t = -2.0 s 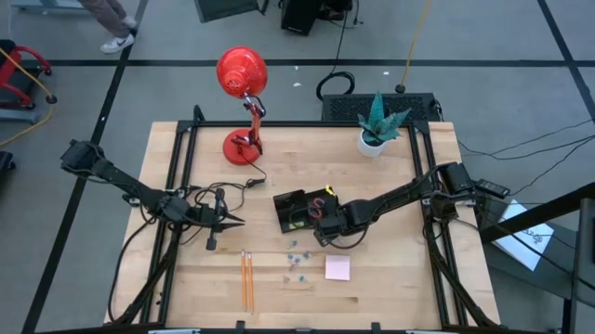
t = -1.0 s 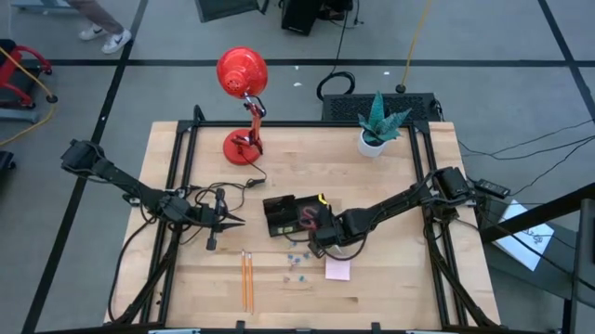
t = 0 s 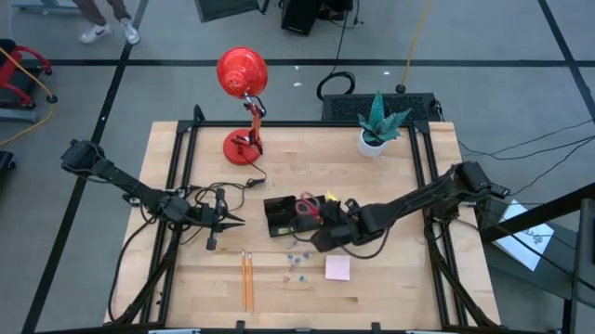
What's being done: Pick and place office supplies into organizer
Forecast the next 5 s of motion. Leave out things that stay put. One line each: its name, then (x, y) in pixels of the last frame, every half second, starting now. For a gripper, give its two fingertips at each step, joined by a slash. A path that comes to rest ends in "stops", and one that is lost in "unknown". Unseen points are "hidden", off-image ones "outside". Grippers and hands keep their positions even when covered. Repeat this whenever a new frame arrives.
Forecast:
red-handled scissors: (309, 209) (279, 201) (274, 203) (280, 195) (274, 194) stops
robot's left gripper: (245, 222)/(245, 225) (245, 222)/(245, 225) (245, 222)/(245, 225) (245, 220)/(244, 223) (244, 210)/(244, 213) (253, 193)/(255, 207) (264, 185)/(268, 201) (265, 181)/(269, 193) (268, 189)/(269, 192) stops
robot's right gripper: (320, 221)/(322, 219) (275, 205)/(277, 201) (277, 202)/(279, 198) (279, 197)/(280, 194) (267, 200)/(269, 196) (267, 193)/(269, 190) (268, 192)/(271, 189) (268, 192)/(271, 189) (269, 192)/(271, 189) (267, 195)/(269, 191) (262, 204)/(268, 194)

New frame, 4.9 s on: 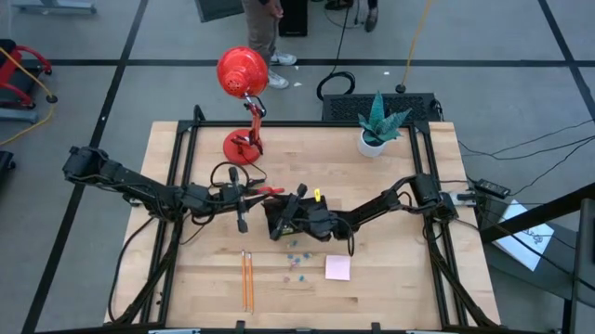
red-handled scissors: (271, 193) (271, 193) (271, 199) (284, 202) (289, 207) (289, 204) (286, 204) (284, 207) stops
robot's left gripper: (269, 192)/(269, 194) (269, 192)/(269, 193) (270, 198)/(270, 199) (283, 202)/(283, 203) (288, 207)/(288, 208) (286, 204)/(286, 205) (285, 204)/(285, 205) (285, 204)/(285, 211) (287, 200)/(286, 214) (246, 203)/(244, 215) (240, 211)/(240, 212)
robot's right gripper: (262, 203)/(268, 194) (270, 202)/(279, 189) (315, 196)/(318, 190) (325, 196)/(325, 196) (324, 198)/(324, 198) (324, 198)/(324, 198) (324, 198)/(324, 198) (324, 198)/(324, 198) (324, 198)/(324, 198) (323, 201)/(323, 201) (317, 219)/(317, 219)

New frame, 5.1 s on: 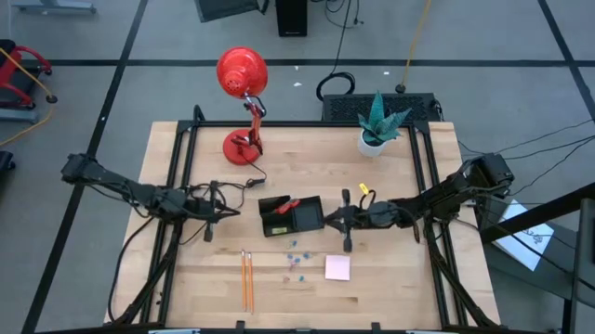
robot's right gripper: (318, 222)/(318, 222) (312, 250)/(312, 247) (310, 265)/(306, 253) (311, 256)/(308, 247) (311, 258)/(308, 250) (312, 259)/(308, 251) (311, 257)/(310, 255) (307, 255)/(306, 252) (288, 234)/(288, 231) (275, 234)/(275, 231) (277, 226)/(277, 223)

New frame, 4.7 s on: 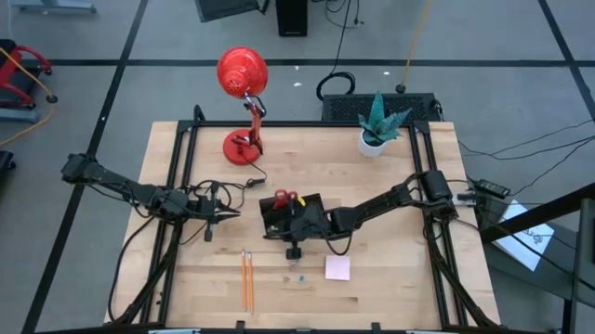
robot's right gripper: (273, 230)/(273, 226) (279, 226)/(280, 223) (282, 227)/(283, 225) (284, 227)/(285, 224) (284, 227)/(285, 224) (280, 229)/(283, 220) (290, 242)/(288, 230) (303, 267)/(300, 257) (306, 263)/(301, 254) (301, 256)/(294, 249) (302, 258)/(295, 251)

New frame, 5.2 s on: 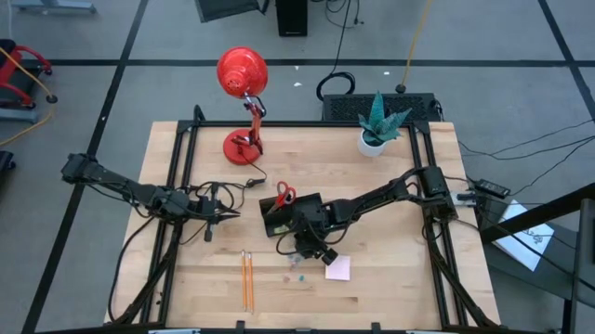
robot's right gripper: (305, 258)/(298, 252) (304, 259)/(299, 253) (303, 257)/(301, 255) (296, 253)/(294, 250) (283, 235)/(283, 231) (281, 228)/(282, 224) (283, 224)/(284, 221) (284, 226)/(284, 222) (283, 226)/(284, 221) (283, 228)/(283, 223) (278, 224)/(278, 218)

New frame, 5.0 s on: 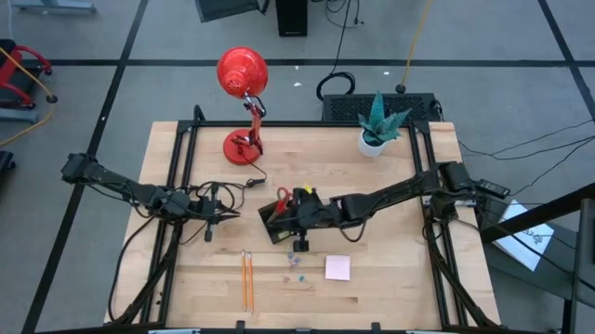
red-handled scissors: (281, 204) (286, 199) (279, 210) (274, 213) (270, 217) stops
black desk organizer: (292, 216) (294, 214) (284, 226) (282, 227) stops
robot's left gripper: (240, 214)/(240, 216) (240, 214)/(240, 216) (240, 214)/(240, 216) (240, 214)/(240, 216) (241, 213)/(240, 215) (241, 213)/(241, 215) (241, 213)/(241, 215) (241, 213)/(240, 215) (240, 219)/(239, 221) (232, 241)/(231, 243) (235, 240)/(234, 242)
robot's right gripper: (278, 224)/(278, 218) (303, 183)/(304, 179) (293, 197)/(294, 193) (288, 203)/(288, 201) (288, 201)/(288, 200) (276, 206)/(276, 204) (271, 214)/(271, 207) (269, 212)/(269, 201) (289, 176)/(289, 175) (299, 172)/(299, 172) (294, 188)/(294, 188)

